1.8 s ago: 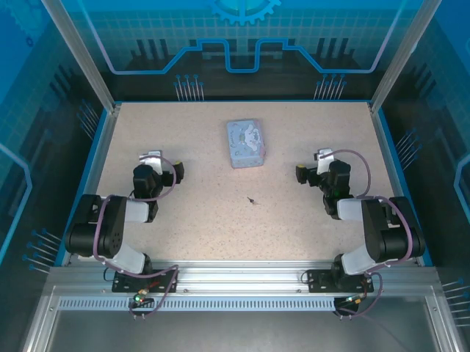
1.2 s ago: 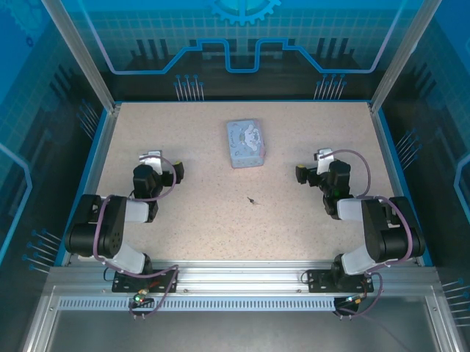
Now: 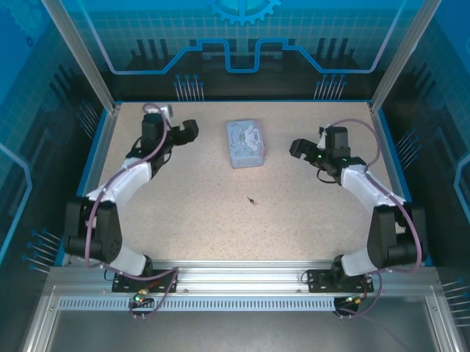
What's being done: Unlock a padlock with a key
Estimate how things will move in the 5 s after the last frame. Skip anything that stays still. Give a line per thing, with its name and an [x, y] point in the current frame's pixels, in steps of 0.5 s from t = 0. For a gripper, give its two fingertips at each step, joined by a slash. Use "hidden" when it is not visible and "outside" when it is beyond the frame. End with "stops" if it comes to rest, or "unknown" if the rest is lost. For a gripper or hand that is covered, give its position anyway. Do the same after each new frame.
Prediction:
light blue tin box: [246, 144] [241, 144] [236, 145] [237, 150] [248, 162] [257, 172] [256, 173] [252, 173] stops
small metal padlock: [264, 152] [258, 153] [252, 154] [252, 161] [260, 176] [267, 188] [266, 189] [257, 190] [247, 192] stops
robot's left gripper: [166, 127]/[190, 123] [192, 126]/[214, 119] [197, 122]/[219, 114] [223, 114]/[243, 106] [245, 134]/[265, 128] [238, 134]/[258, 128] [213, 169]/[233, 161] [223, 172]/[241, 161] [223, 164]/[240, 153] [225, 164]/[242, 154] [216, 167]/[232, 156]
robot's right gripper: [296, 146]/[317, 157] [254, 141]/[271, 151] [230, 164]/[248, 170] [283, 168]/[304, 177] [292, 170]/[310, 183] [286, 152]/[304, 165] [276, 147]/[292, 160] [258, 164]/[276, 174] [253, 171]/[271, 180] [255, 172]/[275, 180] [256, 184]/[274, 186]

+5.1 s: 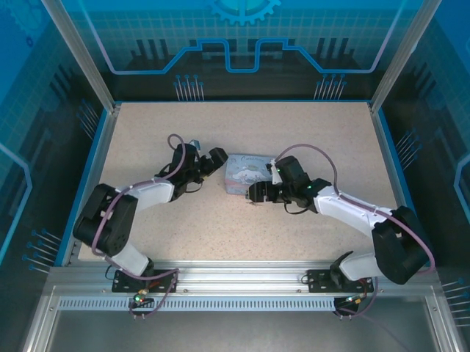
robot's left gripper: [209, 166]/[225, 154] [205, 170]/[221, 158] [205, 171]/[221, 160] [206, 172]/[222, 160] [207, 173]/[223, 161] [206, 175]/[222, 162] [198, 179]/[214, 164] [212, 183]/[229, 170] [240, 183]/[256, 172] [251, 186]/[261, 180] [255, 184]/[258, 182]
robot's right gripper: [252, 192]/[270, 193] [248, 193]/[263, 193] [245, 201]/[257, 197] [248, 204]/[258, 198] [251, 204]/[258, 200] [251, 205]/[255, 202] [253, 202]/[253, 202] [258, 201]/[258, 201] [259, 195]/[259, 195] stops

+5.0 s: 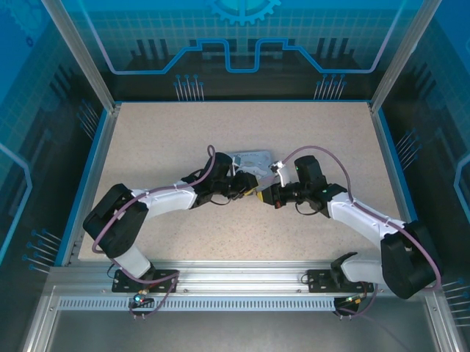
robot's left gripper: [255, 184]/[258, 182] [251, 187]/[262, 181] [252, 189]/[264, 181] [246, 189]/[259, 180] [240, 187]/[254, 177] [229, 183]/[243, 172] stops
robot's right gripper: [260, 194]/[260, 194] [260, 194]/[260, 194] [259, 194]/[259, 194] [264, 200]/[265, 200] [268, 216]/[280, 215] [259, 220]/[270, 216] [260, 223]/[268, 218] [260, 223]/[267, 218] [261, 221]/[262, 220] [260, 219]/[260, 219] [263, 213]/[263, 213]

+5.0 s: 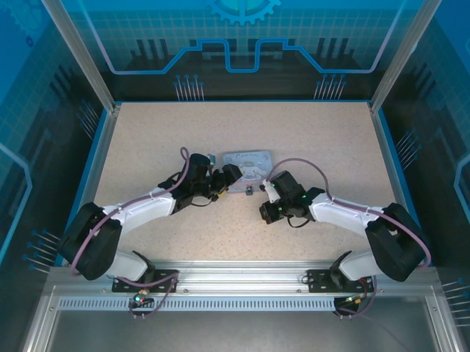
small keys on a ring: hidden hidden hidden [261, 199] [263, 199] [262, 181] [258, 168] [256, 162] [256, 161] [255, 162] [251, 171]
robot's left gripper: [226, 184]/[240, 173] [240, 193]/[251, 186] [257, 193]/[263, 188] [262, 192]/[266, 189] [266, 189]/[266, 189] [261, 168]/[261, 168] [253, 155]/[253, 154] [252, 150]/[252, 150] [252, 151]/[252, 151] [252, 152]/[252, 152] [244, 159]/[250, 151]
robot's right gripper: [263, 213]/[263, 213] [261, 204]/[261, 204] [262, 199]/[262, 199] [263, 200]/[263, 200] [267, 194]/[276, 195] [280, 174]/[286, 182] [268, 158]/[271, 166] [258, 157]/[260, 162] [257, 159]/[258, 160] [257, 160]/[257, 161] [258, 163]/[258, 163]

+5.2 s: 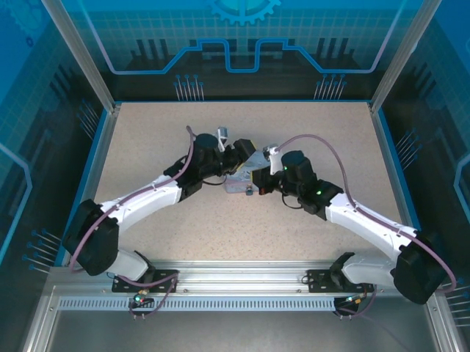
small keys on a ring: [250, 175] [251, 175] [250, 174] [249, 175] [249, 176] [249, 174] [255, 161] [253, 150] [252, 142] [251, 139] [250, 139]
robot's left gripper: [244, 155]/[254, 146] [236, 174]/[249, 165] [241, 175]/[252, 166] [248, 172]/[254, 167] [252, 170]/[253, 169] [255, 168]/[255, 168] [255, 154]/[255, 154] [248, 139]/[248, 139] [245, 130]/[245, 130] stops
robot's right gripper: [254, 171]/[254, 171] [257, 172]/[257, 172] [257, 172]/[257, 172] [255, 173]/[255, 173] [256, 173]/[256, 173] [256, 174]/[268, 170] [279, 161]/[289, 169] [273, 142]/[275, 152] [261, 133]/[261, 139] [255, 135]/[255, 139] [252, 137]/[252, 140]

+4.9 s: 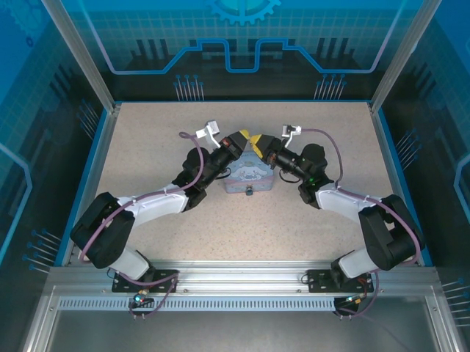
small keys on a ring: [250, 139] [250, 139] [249, 141] [248, 142] [253, 149] stops
robot's left gripper: [244, 129]/[244, 129] [244, 130]/[244, 130] [243, 131]/[243, 131] [244, 132]/[244, 132] [239, 134]/[246, 129] [239, 142]/[247, 137] [249, 144]/[254, 139] [252, 141]/[254, 139] stops
robot's right gripper: [253, 137]/[252, 140] [252, 138]/[252, 138] [252, 138]/[252, 138] [252, 141]/[252, 141] [260, 151]/[260, 151] [263, 151]/[263, 151] [260, 149]/[260, 149] [258, 150]/[258, 150] [260, 147]/[262, 154] [268, 149]/[271, 156] [260, 147]/[262, 151]

